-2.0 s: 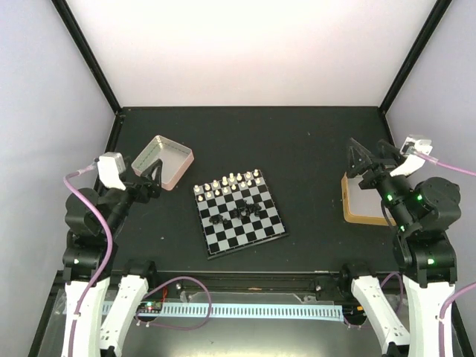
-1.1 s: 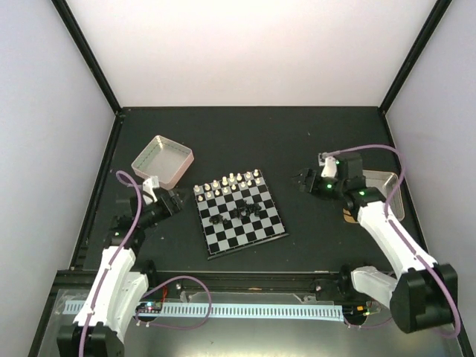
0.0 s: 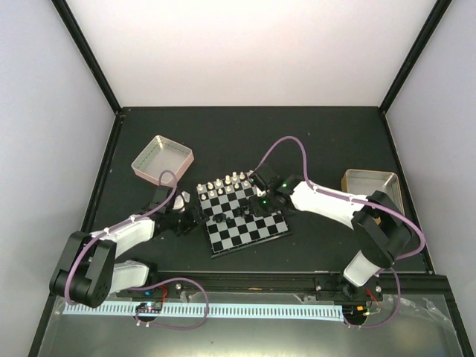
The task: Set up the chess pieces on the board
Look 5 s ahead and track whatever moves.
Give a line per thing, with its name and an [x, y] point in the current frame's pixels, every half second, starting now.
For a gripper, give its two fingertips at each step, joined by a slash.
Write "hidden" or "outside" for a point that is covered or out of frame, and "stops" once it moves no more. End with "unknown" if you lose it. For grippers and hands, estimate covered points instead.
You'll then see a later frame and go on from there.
small black chess piece: [260, 212] [263, 210] [263, 210] [276, 218] [281, 222] [279, 223] [277, 224] [269, 229] [265, 231] stops
left gripper: [203, 213]/[204, 219] [207, 213]/[207, 219] [204, 211]/[205, 217] [200, 200]/[203, 209] [194, 194]/[197, 205] stops
right gripper: [254, 212]/[260, 215] [258, 212]/[264, 214] [258, 212]/[264, 214] [272, 218]/[278, 220] [277, 222]/[283, 224] [276, 223]/[282, 225] [273, 224]/[279, 226] [266, 229]/[272, 231] [264, 224]/[270, 227] [263, 211]/[269, 214] [259, 208]/[265, 210]

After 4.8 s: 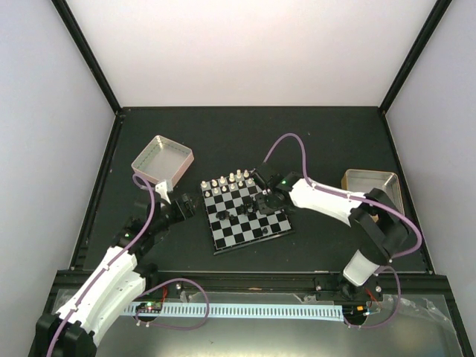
small black chess piece: hidden [264, 204] [264, 204] [262, 199] [251, 197] [243, 198] hidden hidden hidden hidden hidden
left gripper: [195, 196]/[198, 206] [196, 196]/[199, 206] [197, 196]/[200, 206] [206, 194]/[209, 200] [228, 192]/[229, 197] [242, 194]/[242, 198] [239, 205]/[238, 210] [231, 221]/[229, 228] [226, 238]/[222, 246] [226, 236]/[222, 244] [226, 233]/[222, 241]
right gripper: [260, 208]/[266, 211] [257, 207]/[264, 208] [258, 204]/[265, 206] [259, 196]/[263, 201] [249, 195]/[251, 200] [243, 198]/[244, 202] [248, 200]/[250, 207] [256, 202]/[258, 212] [263, 205]/[266, 216] stops

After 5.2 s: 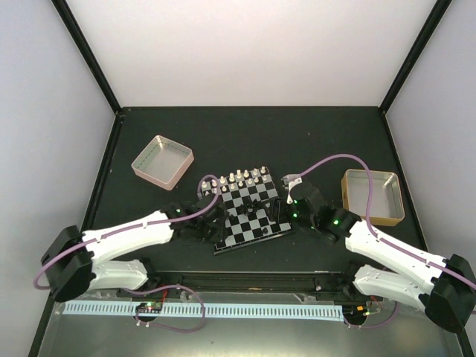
left gripper: [226, 234]/[222, 242] [230, 238]/[224, 243] [231, 238]/[225, 244] [230, 223]/[226, 230] [221, 205]/[220, 214] [210, 196]/[211, 205] [208, 196]/[209, 205] [206, 196]/[208, 205] [204, 196]/[206, 205] [202, 198]/[204, 208] [200, 199]/[203, 208]
right gripper: [264, 205]/[267, 216] [266, 205]/[268, 216] [267, 207]/[270, 218] [264, 207]/[268, 218] [260, 207]/[264, 216] [249, 206]/[256, 210] [245, 207]/[252, 210] [242, 209]/[250, 211] [242, 209]/[249, 211] [237, 225]/[243, 228] [235, 232]/[241, 234]

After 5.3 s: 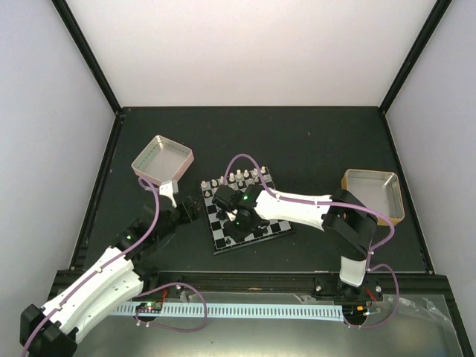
black chess piece: hidden hidden hidden [254, 206] [254, 206] [252, 202] [245, 195] [241, 193] [242, 197] stops
left gripper: [199, 199]/[202, 209] [202, 200]/[205, 210] [203, 200]/[205, 210] [203, 200]/[206, 209] [204, 199]/[206, 208] [211, 196]/[212, 203] [228, 188]/[228, 193] [240, 184]/[239, 189] [244, 191]/[242, 195] [243, 195]/[241, 199] [242, 200]/[239, 205]
right gripper: [234, 237]/[240, 239] [242, 218]/[249, 220] [245, 212]/[252, 213] [247, 209]/[254, 210] [247, 209]/[254, 209] [249, 202]/[253, 205] [244, 194]/[245, 198] [239, 194]/[240, 198] [240, 200]/[240, 205] [241, 205]/[245, 212] [250, 205]/[258, 215]

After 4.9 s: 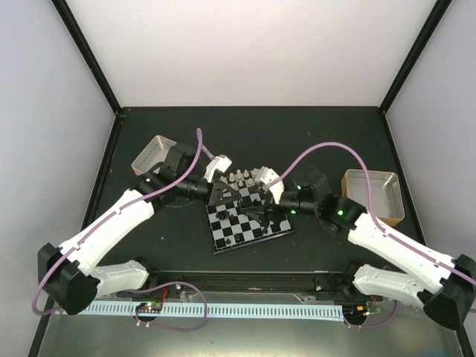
black chess piece: [239, 197] hidden hidden hidden hidden hidden hidden hidden hidden [257, 232] [257, 232]
left gripper: [241, 195]/[239, 199] [244, 216]/[238, 223] [251, 226]/[245, 233] [258, 235]/[252, 241] [259, 237]/[254, 244] [257, 238]/[252, 245] [256, 239]/[250, 246] [259, 237]/[254, 245] [255, 235]/[248, 243] [245, 232]/[237, 239] [241, 239]/[234, 246]
right gripper: [240, 209]/[249, 216] [278, 194]/[282, 212] [287, 192]/[290, 210] [294, 192]/[295, 208] [294, 192]/[295, 208] [295, 192]/[296, 208] [295, 192]/[295, 208] [295, 192]/[295, 208] [294, 192]/[295, 208] [292, 194]/[293, 209] [290, 194]/[290, 211]

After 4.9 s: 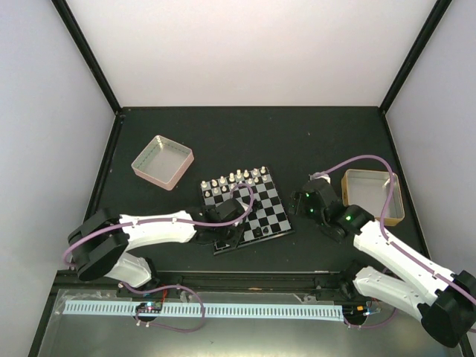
black chess piece: [259, 205] [259, 205] [259, 205] [259, 205] [259, 205] [263, 208] [269, 213] [275, 218] [279, 221] stops
left gripper: [241, 239]/[234, 246] [242, 238]/[236, 246] [242, 217]/[233, 227] [216, 197]/[215, 209] [211, 195]/[211, 205] stops
right gripper: [290, 194]/[290, 210] [289, 195]/[289, 212] [279, 201]/[283, 216] [258, 201]/[261, 209] [254, 205]/[260, 208] [259, 209]/[265, 211] [266, 214]/[272, 216] [272, 218]/[278, 220] [276, 221]/[282, 223] stops

